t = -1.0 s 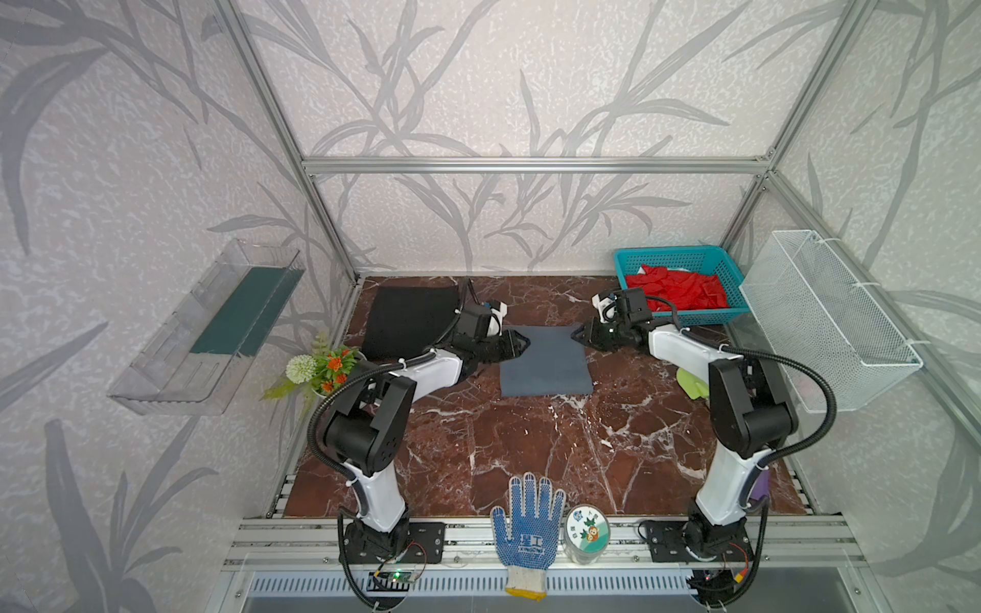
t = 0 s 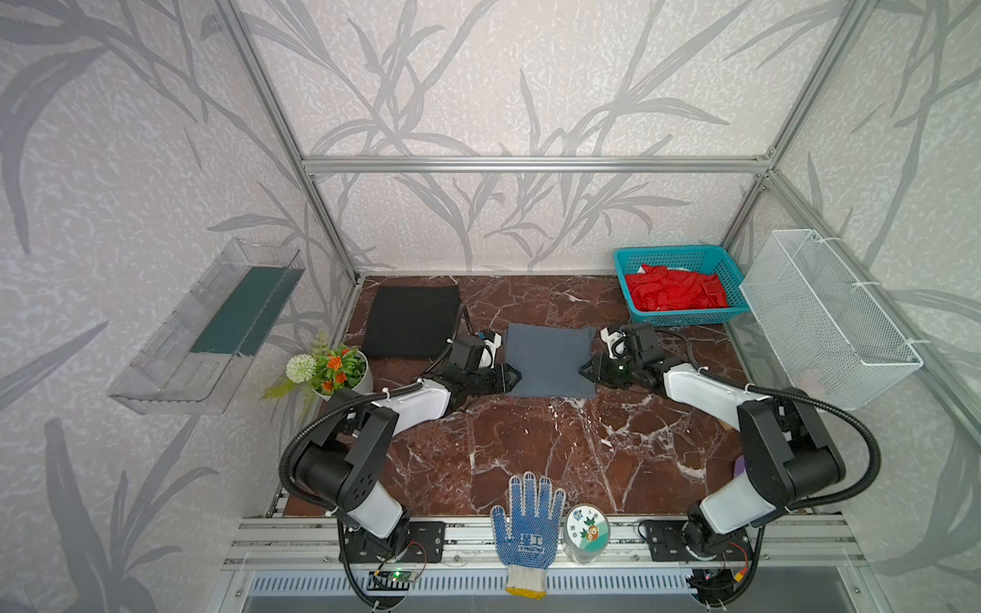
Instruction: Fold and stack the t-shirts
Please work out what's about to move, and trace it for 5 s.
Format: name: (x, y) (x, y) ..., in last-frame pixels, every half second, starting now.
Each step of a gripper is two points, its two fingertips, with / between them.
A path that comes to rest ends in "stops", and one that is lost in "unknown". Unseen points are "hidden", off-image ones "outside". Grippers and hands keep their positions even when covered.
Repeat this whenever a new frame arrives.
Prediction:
folded grey t-shirt: (550, 362) (550, 362) (550, 362) (550, 362) (550, 362) (531, 351) (487, 333) (460, 327) (448, 319) (434, 313) (422, 313)
robot's left gripper: (510, 377)/(520, 376) (517, 348)/(527, 345) (500, 360)/(511, 356) (499, 362)/(512, 358) (509, 358)/(520, 355) (513, 334)/(514, 334) (462, 305)/(463, 305) (439, 294)/(440, 294) (433, 277)/(433, 277) (422, 273)/(423, 273) (395, 281)/(396, 281)
robot's right gripper: (580, 371)/(587, 374) (569, 351)/(578, 354) (575, 353)/(582, 356) (580, 364)/(589, 367) (581, 367)/(590, 370) (574, 359)/(596, 366) (568, 365)/(592, 367) (569, 366)/(593, 368) (568, 368)/(591, 370) (566, 370)/(589, 371) (561, 375)/(584, 377)

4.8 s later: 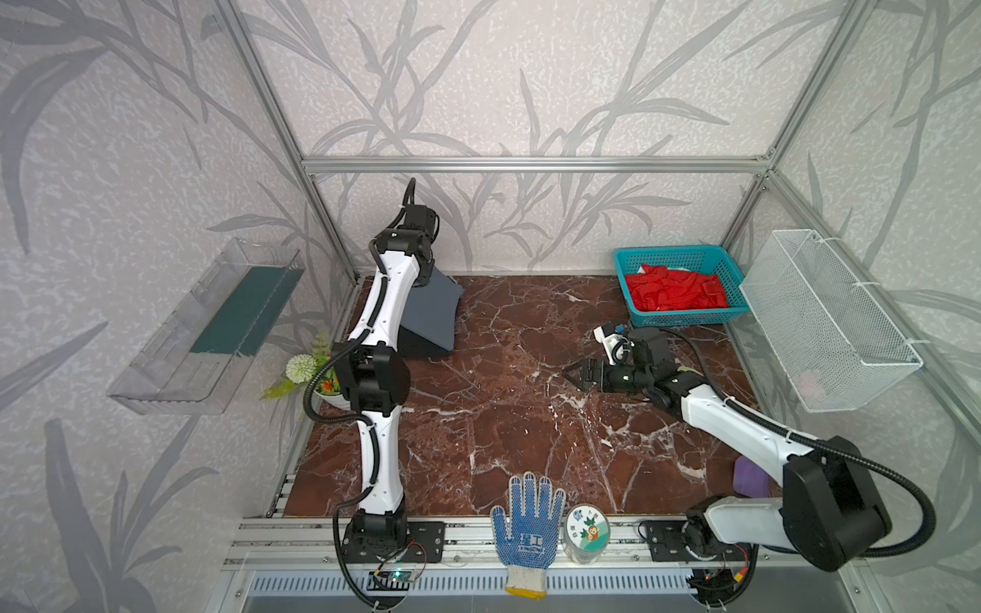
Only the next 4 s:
folded grey t-shirt: (426, 311) (415, 317) stops
robot's left gripper: (403, 273)/(404, 274) (392, 294)/(394, 295) (378, 297)/(390, 298) (421, 329)/(436, 327) (464, 385)/(501, 392) (386, 389)/(429, 384) (379, 375)/(417, 367) (382, 364)/(419, 357) (384, 362)/(421, 356)
robot's right gripper: (563, 374)/(587, 375) (559, 378)/(583, 380) (555, 385)/(579, 387) (558, 383)/(582, 383) (600, 384)/(632, 384) (649, 393)/(692, 394) (640, 381)/(679, 380) (629, 349)/(664, 344) (624, 359)/(658, 352)

